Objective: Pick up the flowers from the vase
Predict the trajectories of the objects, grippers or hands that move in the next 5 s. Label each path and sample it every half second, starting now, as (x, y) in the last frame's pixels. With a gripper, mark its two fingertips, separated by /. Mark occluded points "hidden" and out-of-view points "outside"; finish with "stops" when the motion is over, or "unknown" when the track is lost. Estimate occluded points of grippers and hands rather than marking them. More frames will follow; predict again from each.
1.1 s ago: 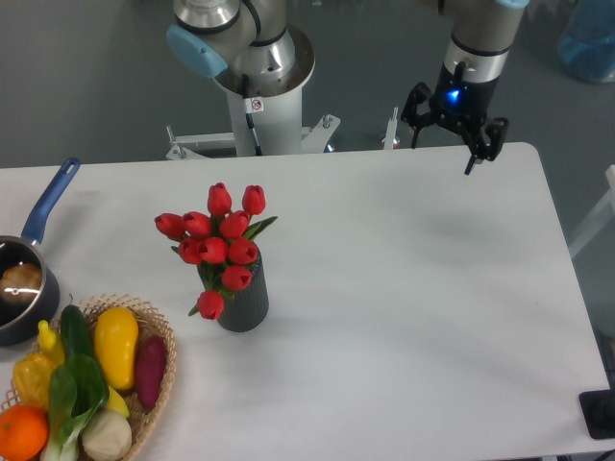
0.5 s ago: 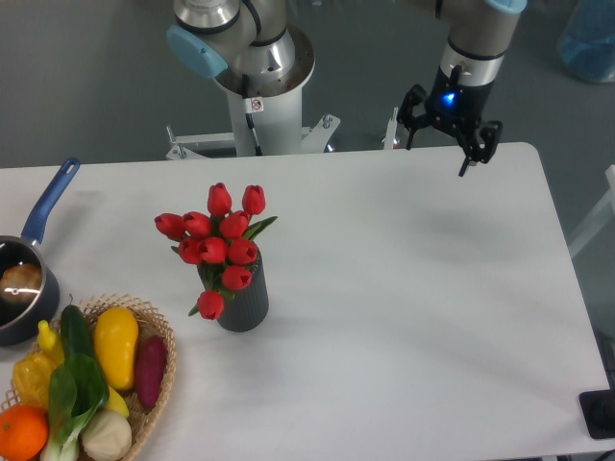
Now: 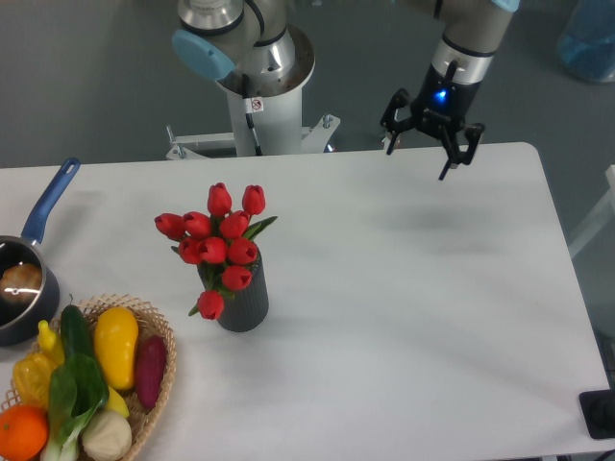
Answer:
red tulip bouquet: (219, 246) (219, 246) (218, 246) (216, 246) (214, 247) (209, 249) (202, 250) (216, 233) (230, 216) (258, 186) (325, 154)
gripper: (443, 174)/(395, 152) (399, 194)/(352, 169) (327, 224)/(286, 188) (272, 239)/(235, 198) (251, 251)/(216, 207) (222, 257)/(209, 241) (220, 250)/(220, 250) (223, 244)/(223, 244) (234, 225)/(234, 225) (257, 197)/(257, 197) (307, 163)/(307, 163)

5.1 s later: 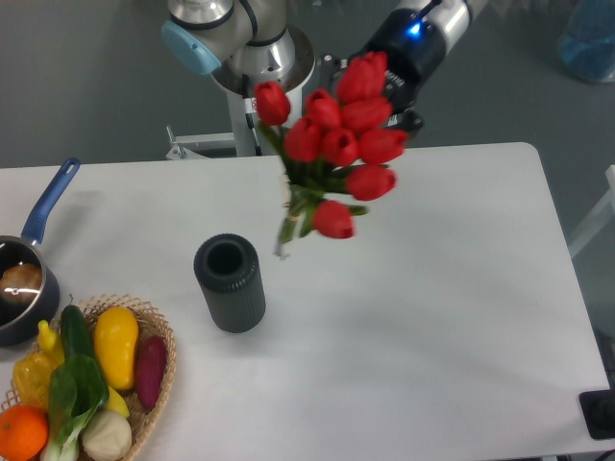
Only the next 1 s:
red tulip bouquet: (333, 151) (396, 165) (444, 181)
gripper: (316, 161)/(316, 161) (384, 169)/(384, 169) (445, 172)/(445, 172)

